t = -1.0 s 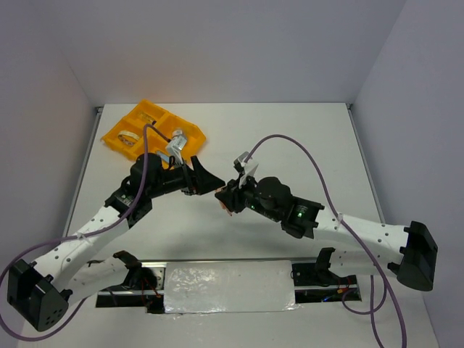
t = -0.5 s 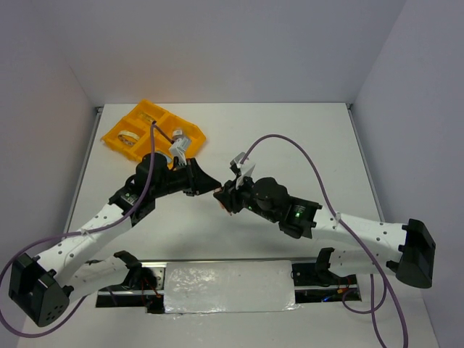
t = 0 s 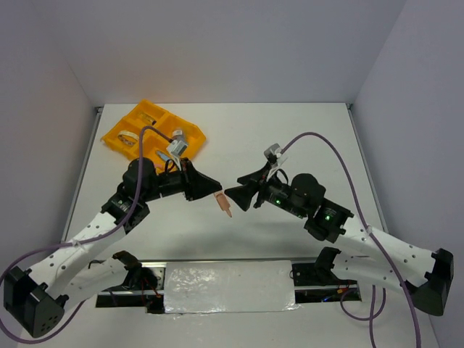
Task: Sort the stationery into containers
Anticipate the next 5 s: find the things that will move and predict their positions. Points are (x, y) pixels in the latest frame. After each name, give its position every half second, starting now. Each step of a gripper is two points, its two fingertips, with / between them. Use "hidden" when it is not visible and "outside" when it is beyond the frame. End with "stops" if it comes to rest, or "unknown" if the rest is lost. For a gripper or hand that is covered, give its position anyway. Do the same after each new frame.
translucent orange correction tape: (223, 204) (224, 209) (225, 209) (224, 210) (224, 199) (220, 194) (221, 196) (223, 204) stops
robot's right gripper: (225, 191)/(237, 180) (223, 211)/(226, 202) (221, 207)/(222, 205) (220, 209)/(221, 207) (222, 218)/(224, 209) (227, 218)/(233, 203) (239, 220)/(244, 202) (232, 220)/(237, 202) (229, 217)/(232, 198) (223, 215)/(223, 212) (223, 210)/(223, 207)

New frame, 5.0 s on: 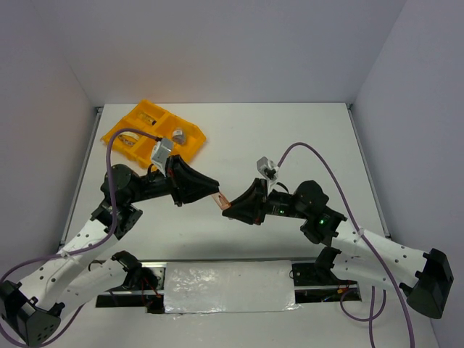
translucent orange correction tape: (223, 204) (223, 205) (220, 202) (208, 185) (207, 185) (210, 192) (210, 191) (170, 171) (157, 165) (155, 161) (154, 159)
robot's left gripper: (218, 184)/(219, 187) (219, 186)/(219, 189) (219, 187)/(219, 189) (209, 169)/(210, 172) (209, 172)/(210, 174) (216, 179)/(218, 186) (216, 182)/(217, 185) (181, 154)/(184, 153) (151, 139)/(154, 137) (142, 147)/(160, 134) (119, 148)/(146, 140)
robot's right gripper: (223, 210)/(223, 207) (223, 211)/(223, 208) (216, 203)/(216, 201) (202, 187)/(203, 184) (201, 192)/(201, 189) (205, 200)/(205, 197) (206, 203)/(206, 194) (226, 183)/(242, 176) (241, 195)/(257, 188) (245, 197)/(262, 189) (297, 167)/(323, 163)

